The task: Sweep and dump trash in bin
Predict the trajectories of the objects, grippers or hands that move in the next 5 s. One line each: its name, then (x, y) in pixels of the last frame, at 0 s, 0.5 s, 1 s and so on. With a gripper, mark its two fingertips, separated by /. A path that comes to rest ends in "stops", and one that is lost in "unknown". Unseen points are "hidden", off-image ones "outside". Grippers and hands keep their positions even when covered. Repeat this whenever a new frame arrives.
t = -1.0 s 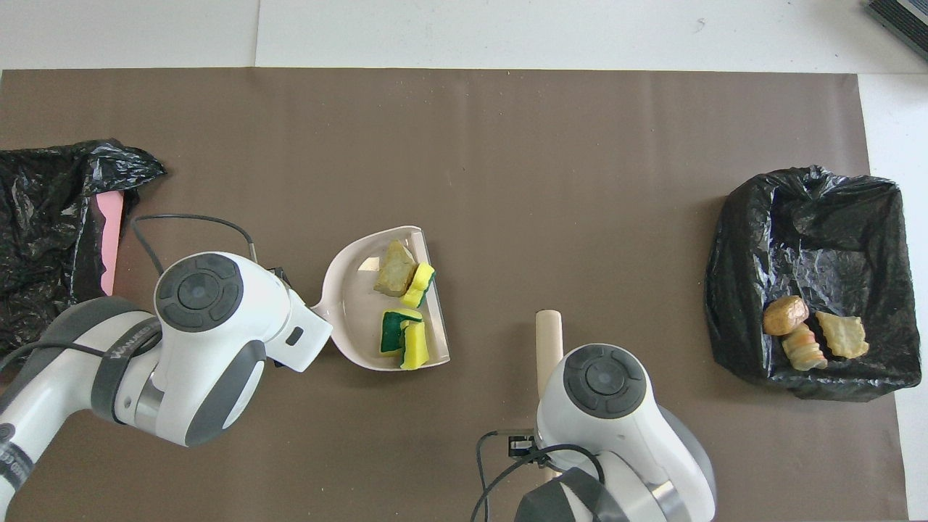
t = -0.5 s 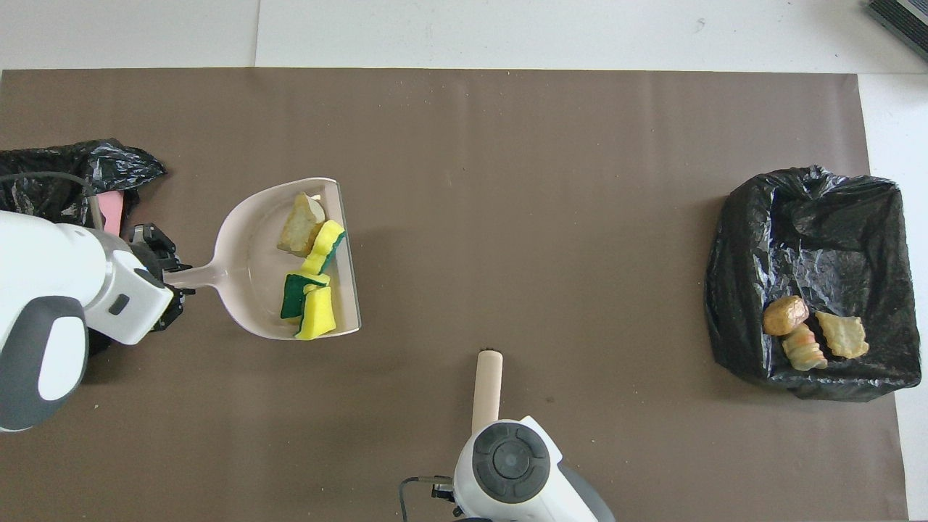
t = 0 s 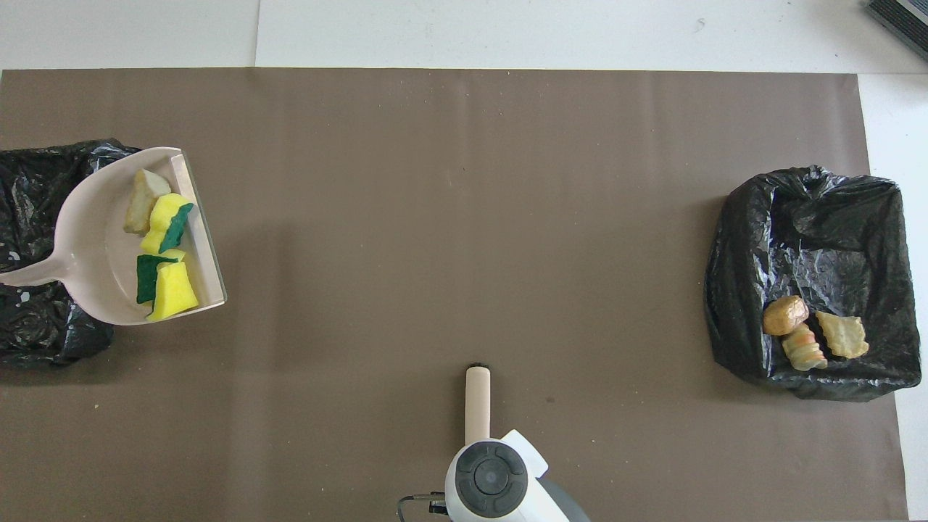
beige dustpan: (119, 241) (43, 253) hidden hidden hidden hidden hidden (4, 258) (52, 230) (179, 202) (308, 195)
pastry piece: (145, 200) hidden hidden hidden (13, 216) (22, 218) (28, 219) (28, 219) hidden hidden hidden
yellow-green sponge piece: (168, 223) hidden hidden hidden hidden hidden hidden (12, 258) (12, 258) hidden hidden
yellow-green sponge piece: (167, 284) (54, 292) hidden hidden (1, 273) (1, 273) (1, 273) hidden hidden hidden hidden
robot's left gripper: (29, 289)/(23, 268) outside outside outside outside outside outside outside outside (110, 267)/(93, 252) (298, 283)/(278, 274)
robot's right gripper: (481, 513)/(465, 512) (485, 513)/(470, 512) (494, 501)/(450, 499) (513, 438)/(455, 432) (552, 364)/(491, 352) (634, 304)/(568, 296) (679, 280)/(608, 272) (738, 272)/(659, 270) (836, 265)/(749, 262) outside/(851, 258) outside/(899, 281)

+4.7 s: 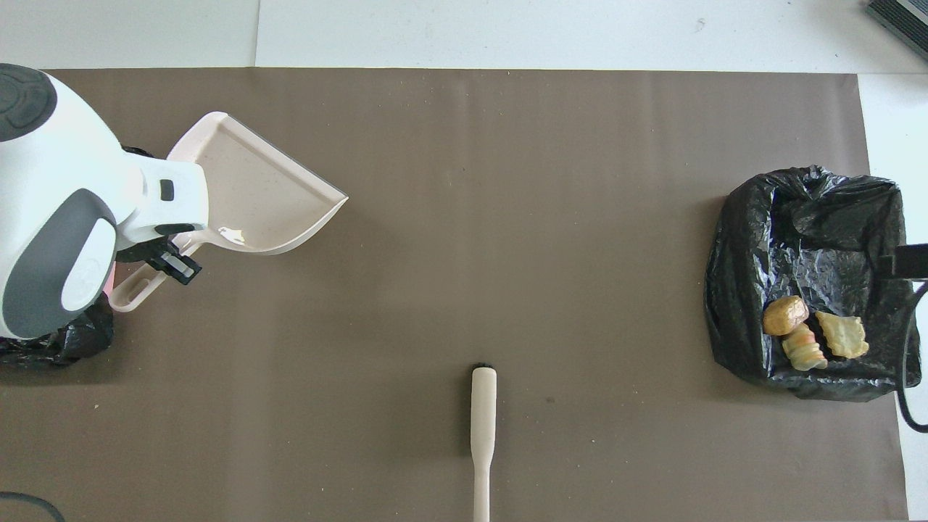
beige dustpan: (239, 200) (348, 192) (456, 185) (486, 197) (485, 201) stops
robot's left gripper: (176, 271)/(158, 258) (367, 275)/(347, 268) (462, 252)/(444, 251) (495, 259)/(478, 259) (483, 265)/(464, 264) (483, 245)/(426, 241) (341, 237)/(270, 230) (153, 241)/(67, 232) (69, 256)/outside (72, 268)/outside (72, 274)/outside
robot's right gripper: outside/(887, 267) outside/(882, 280) outside/(854, 275) outside/(856, 269) outside/(851, 269) stops

